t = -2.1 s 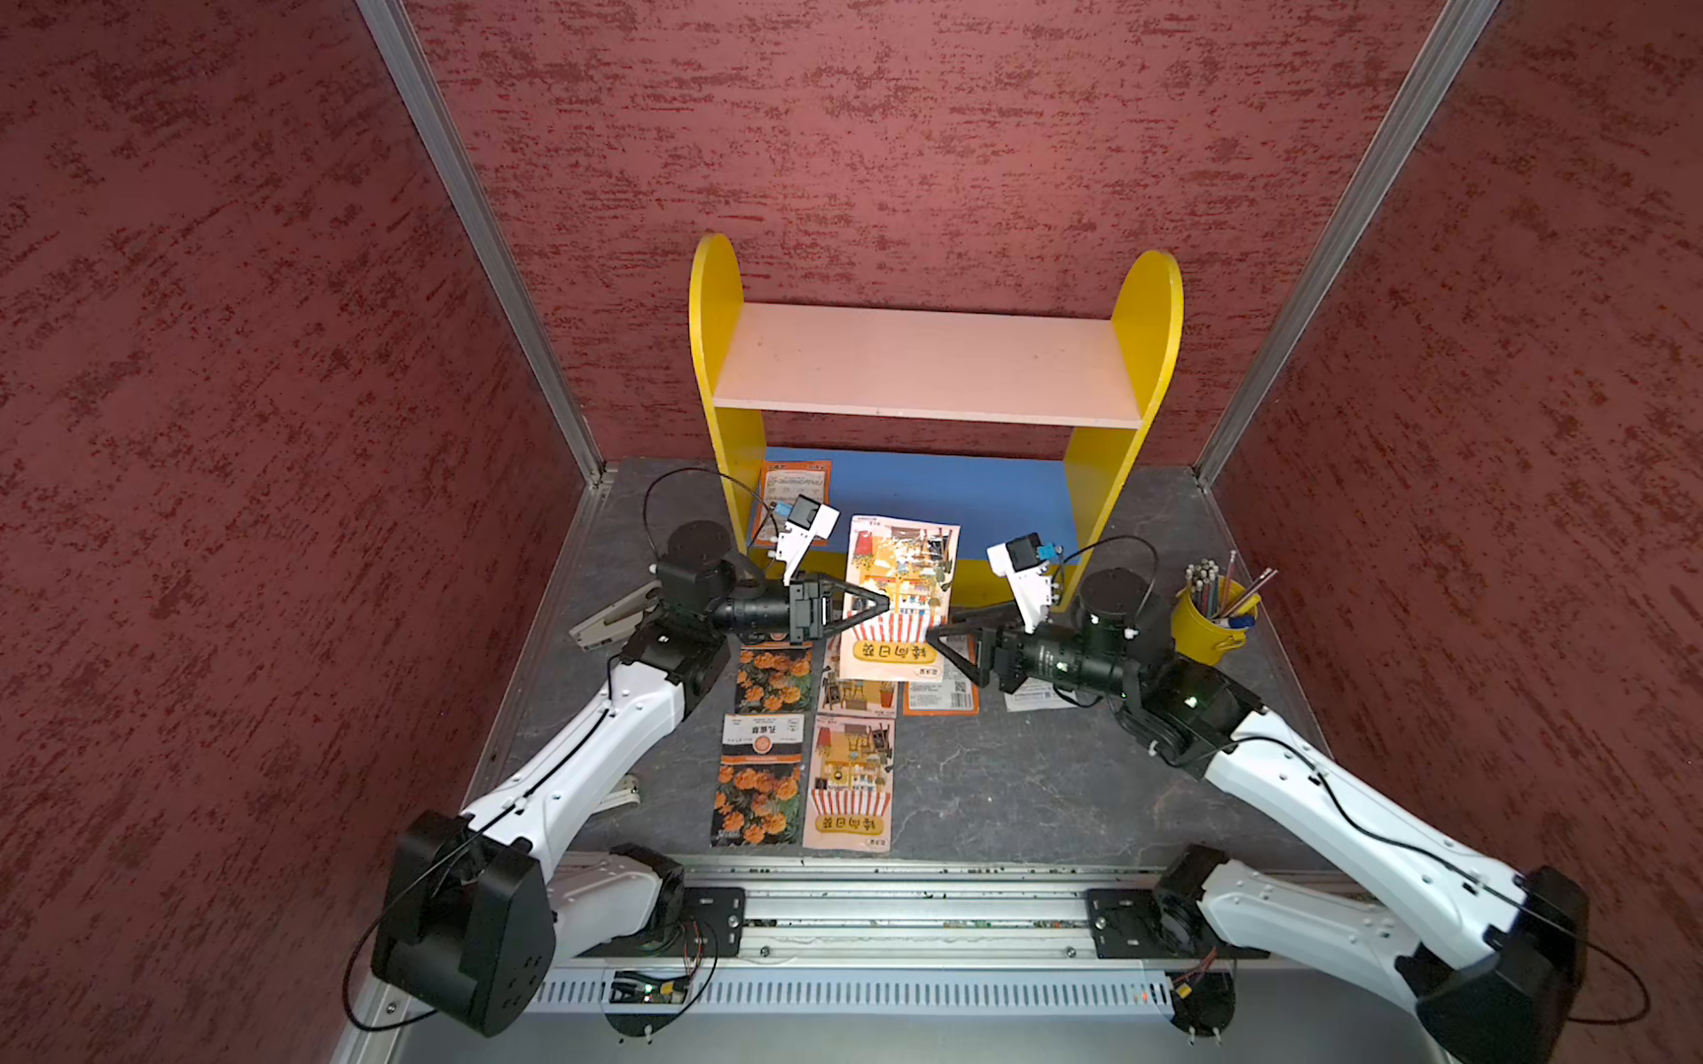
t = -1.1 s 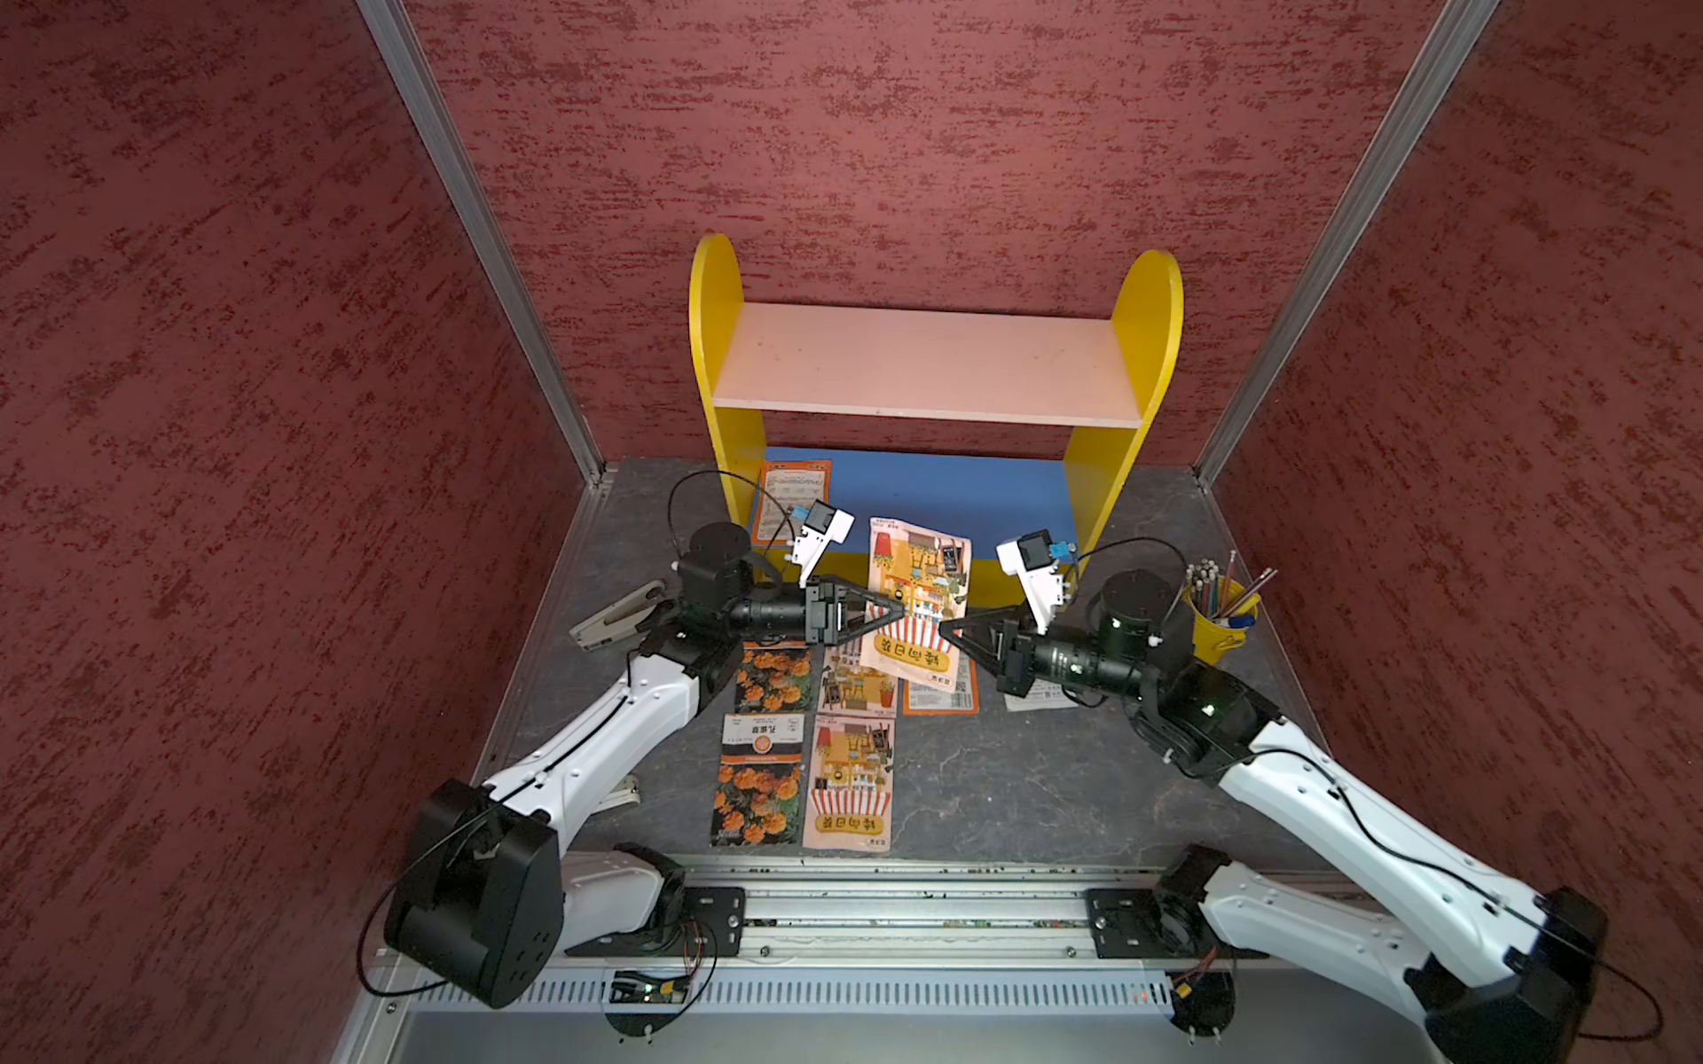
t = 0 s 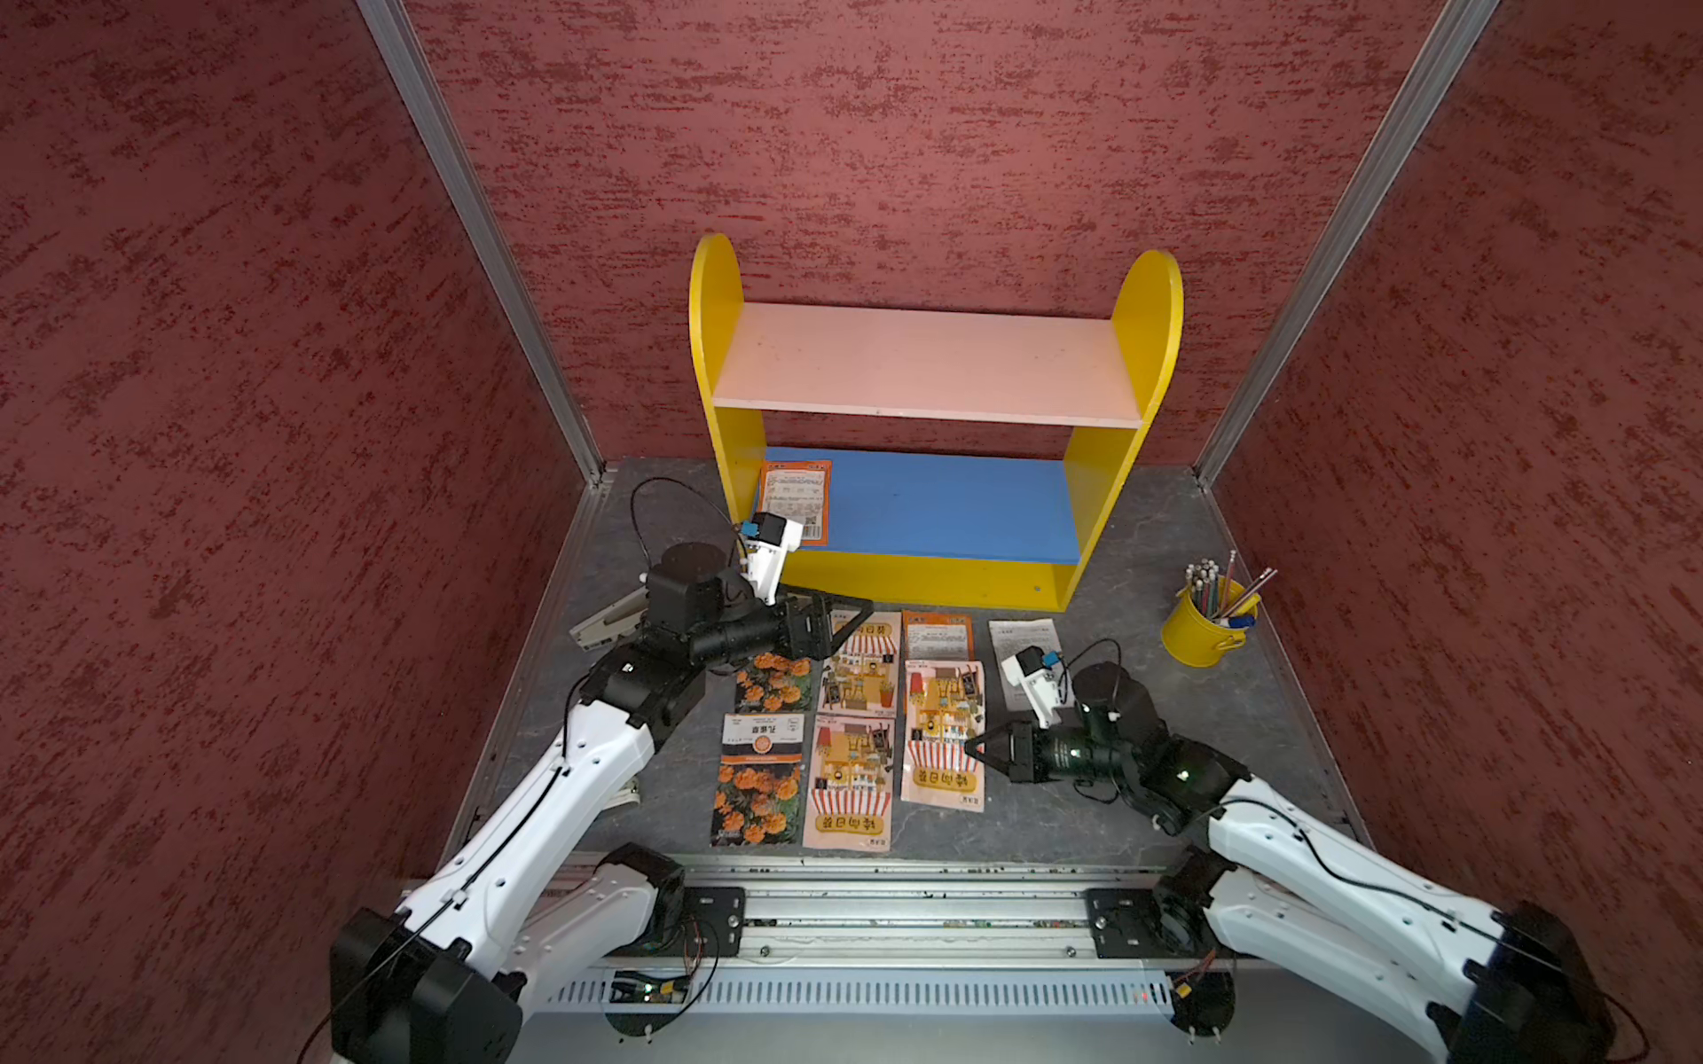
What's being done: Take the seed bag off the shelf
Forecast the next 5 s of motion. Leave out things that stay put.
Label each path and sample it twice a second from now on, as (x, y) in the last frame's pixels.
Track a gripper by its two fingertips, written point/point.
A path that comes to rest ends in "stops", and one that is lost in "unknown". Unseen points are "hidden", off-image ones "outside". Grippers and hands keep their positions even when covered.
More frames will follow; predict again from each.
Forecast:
pink seed bag with striped awning print: (945, 734) (944, 767) (939, 793) stops
robot's left gripper: (827, 597)/(870, 607) (823, 602)/(868, 611) (823, 607)/(867, 616) (821, 615)/(866, 623) (820, 617)/(866, 625) (820, 618)/(866, 625) (817, 615)/(863, 622) (802, 620)/(855, 623) (811, 583)/(873, 590) (819, 508)/(882, 518) (789, 463)/(851, 468)
robot's right gripper: (966, 749)/(967, 749) (966, 792)/(966, 792) (965, 805)/(966, 805) (964, 798)/(965, 798) (966, 793)/(968, 793) (980, 791)/(997, 792) (971, 740)/(1013, 734) (939, 695)/(988, 682) (937, 684)/(983, 670) stops

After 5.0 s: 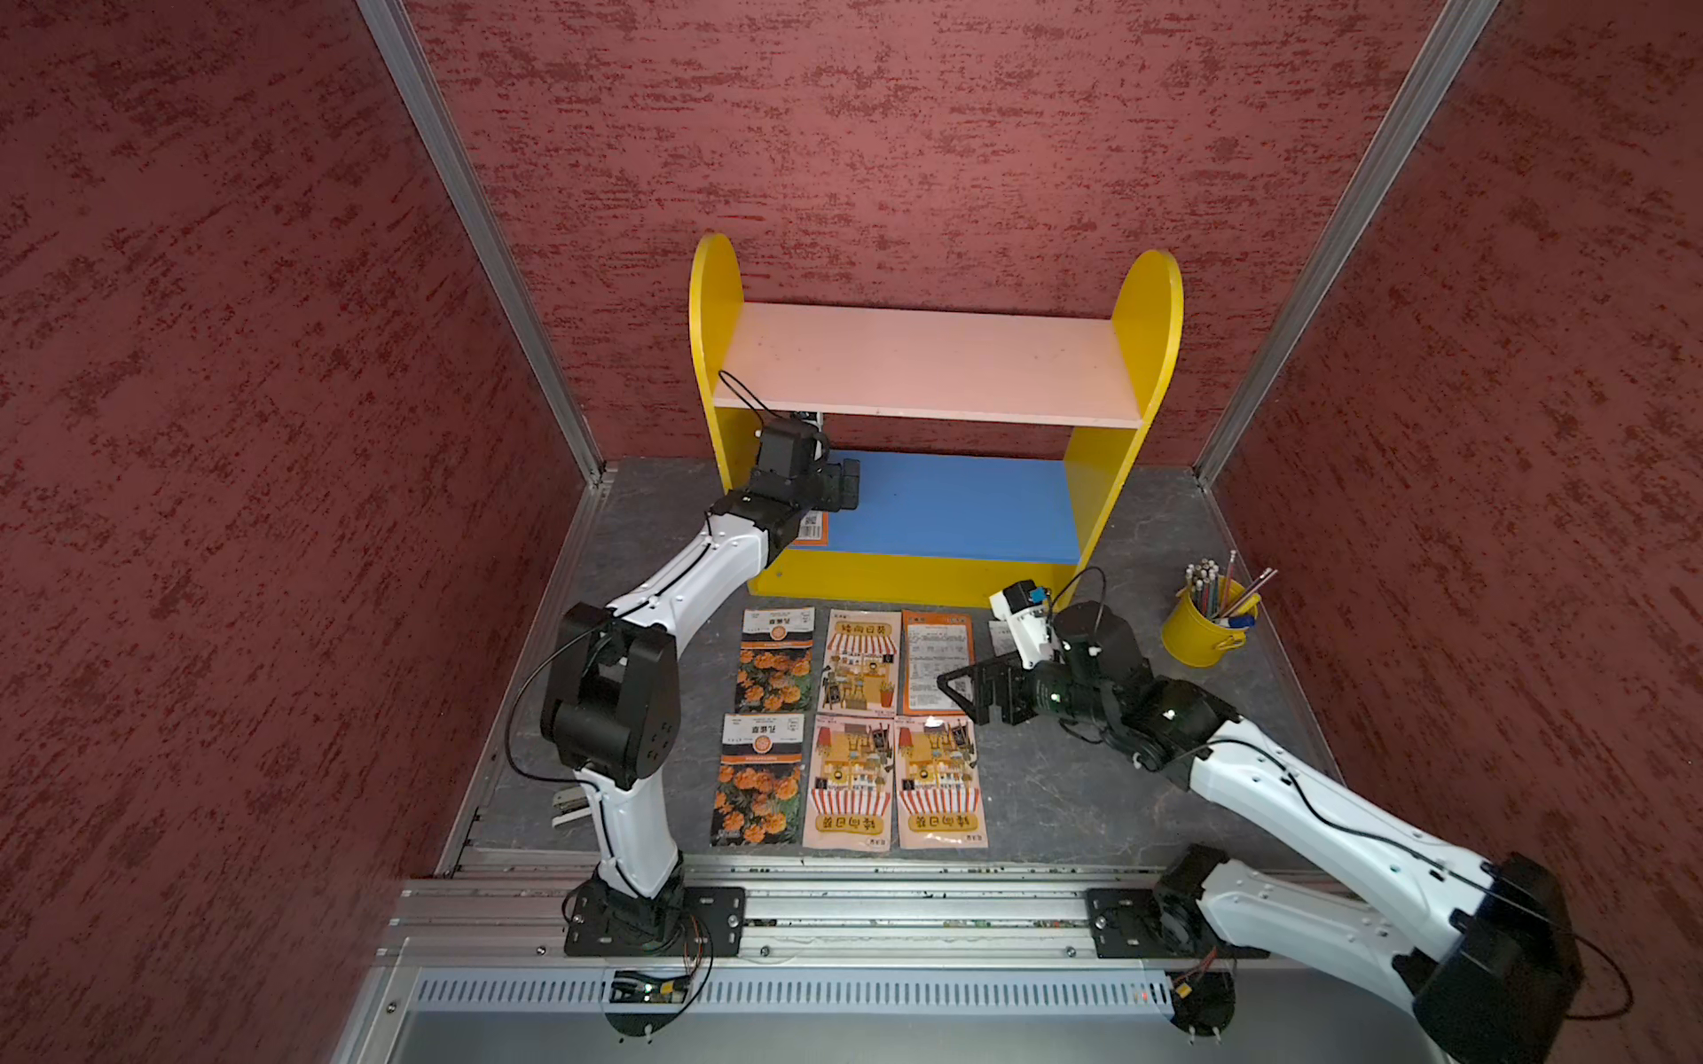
robot's left gripper: (789, 463)/(851, 468) (778, 472)/(839, 476) (776, 493)/(836, 498) (795, 508)/(856, 511) (805, 513)/(866, 515) (798, 520)/(862, 523) (778, 597)/(844, 604) (754, 629)/(817, 629) (757, 631)/(815, 627) stops
robot's right gripper: (939, 682)/(986, 667) (943, 684)/(990, 670) (945, 685)/(992, 671) (946, 686)/(993, 673) (944, 679)/(991, 670) (917, 637)/(956, 650) (885, 576)/(908, 600) (853, 543)/(869, 564) (841, 539)/(857, 560) (834, 542)/(845, 559) (834, 547)/(835, 548)

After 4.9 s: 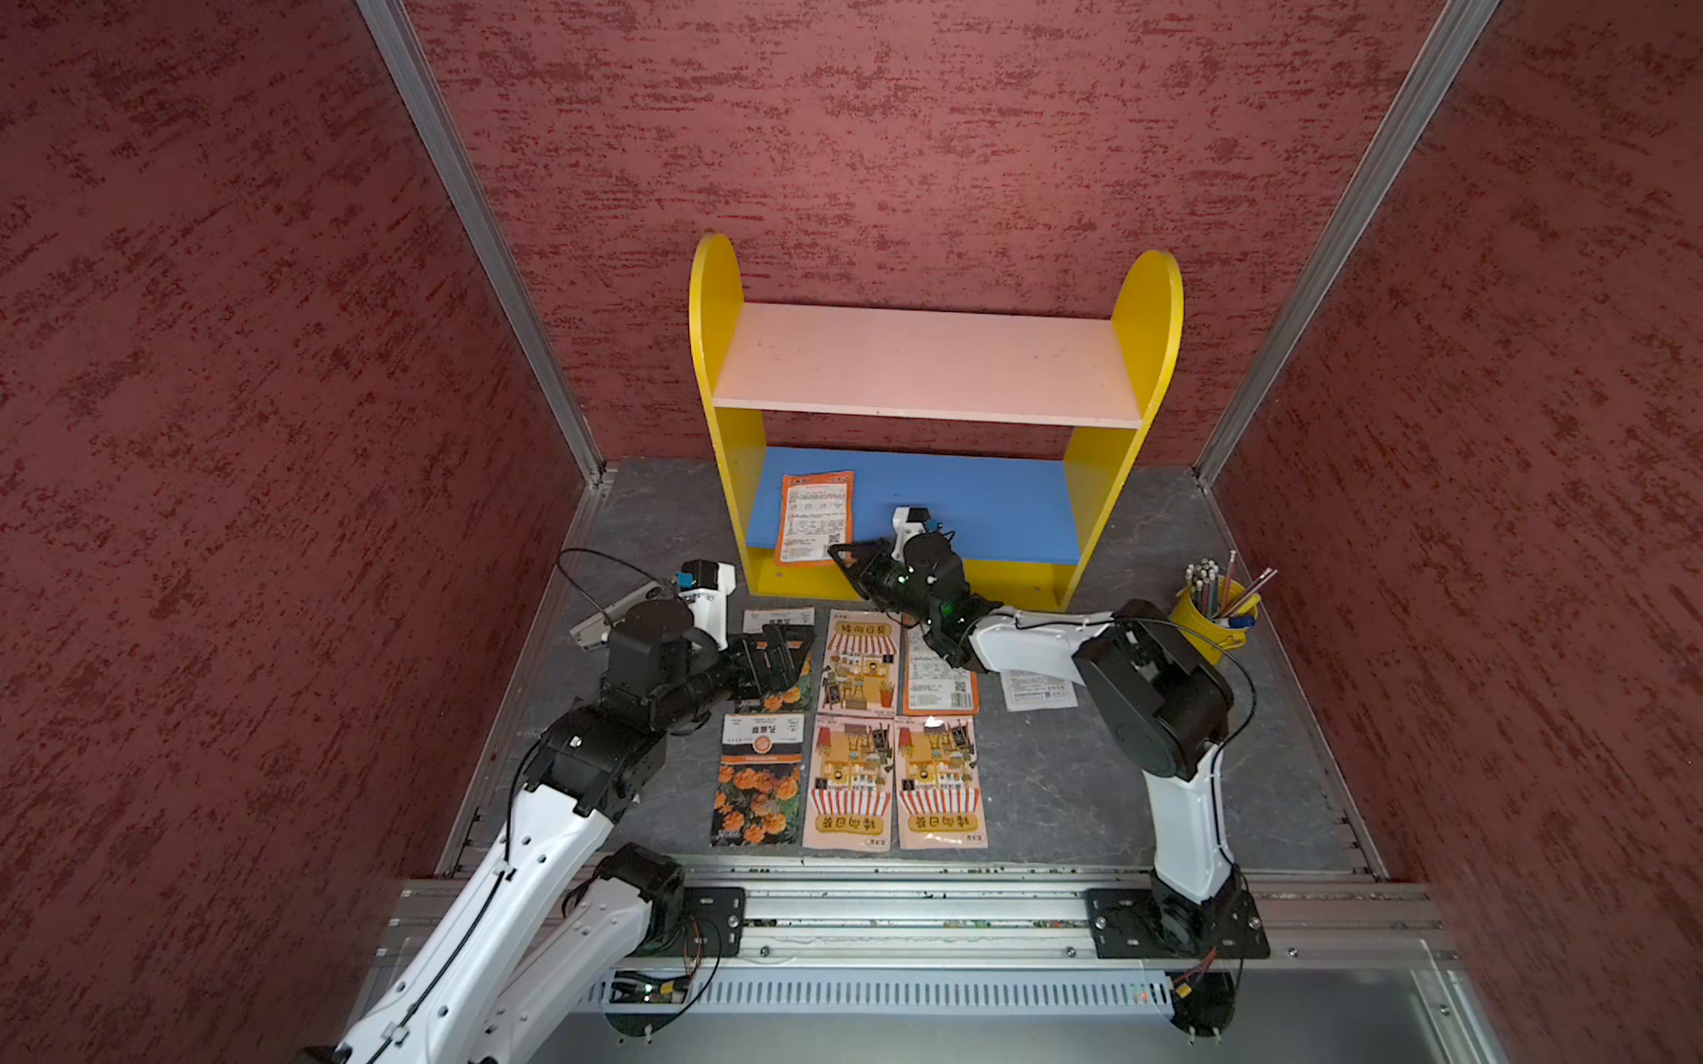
orange-bordered white seed bag: (814, 516) (838, 529) (865, 547) (873, 554) (877, 560) (910, 594) (976, 661) (1034, 732) (1057, 765) (1047, 780) (1043, 785)
robot's left gripper: (756, 639)/(813, 632) (774, 635)/(822, 623) (810, 612)/(839, 596) (838, 587)/(848, 578) (847, 581)/(847, 581) (869, 600)/(870, 600) (940, 667)/(941, 667) (1003, 739)/(1004, 739) (1032, 771)/(1033, 770) (1018, 785)/(1019, 784) (1001, 787)/(1023, 775)
robot's right gripper: (833, 547)/(835, 550) (861, 564)/(862, 565) (891, 589)/(892, 589) (903, 597)/(903, 598) (906, 600)/(906, 601) (930, 616)/(962, 614) (998, 643)/(1052, 613) (1029, 723)/(1071, 668) (1046, 742)/(1086, 683) stops

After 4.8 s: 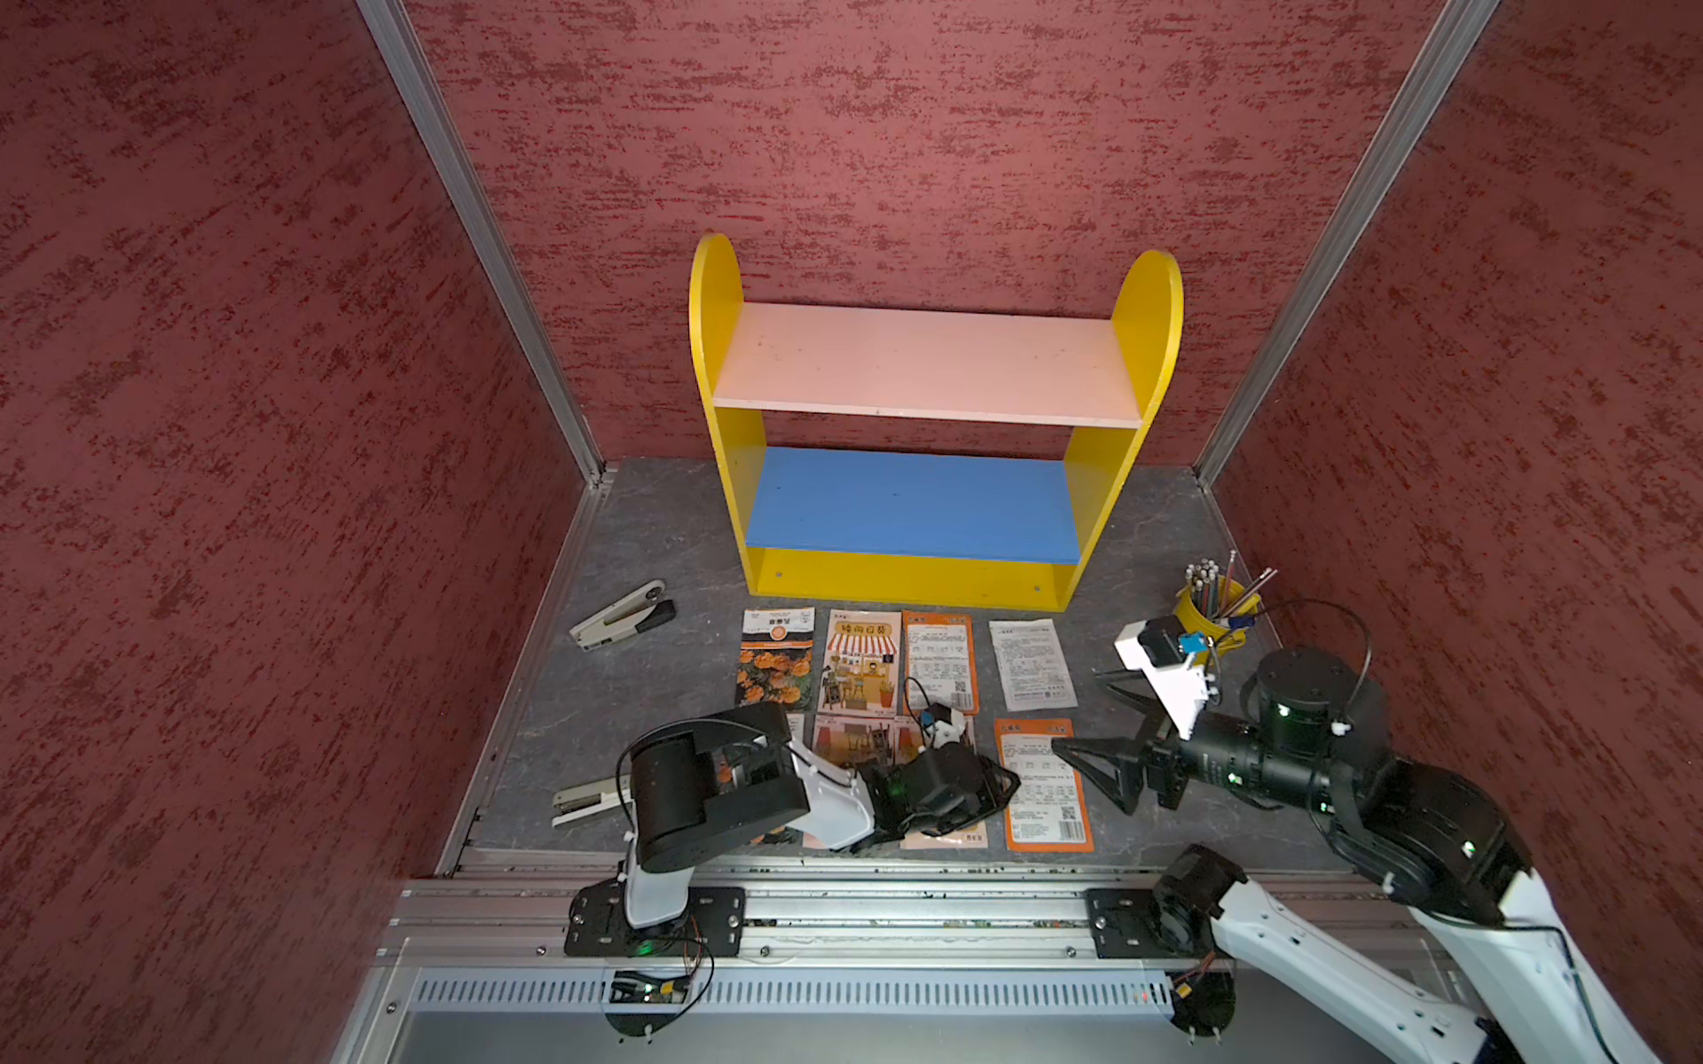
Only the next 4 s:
robot's left gripper: (1002, 790)/(1018, 781) (995, 785)/(1022, 771) (962, 722)/(1024, 713) (805, 629)/(871, 622) (683, 639)/(749, 617) (646, 639)/(711, 617) (636, 627)/(696, 611) (645, 609)/(704, 600) (664, 594)/(723, 591)
robot's right gripper: (1051, 745)/(1090, 685) (1050, 747)/(1089, 688) (1025, 713)/(1069, 664) (1008, 643)/(1070, 614) (1043, 611)/(1113, 597) (1093, 597)/(1162, 599) (1093, 593)/(1156, 595) (1081, 600)/(1141, 600) (1079, 591)/(1139, 591)

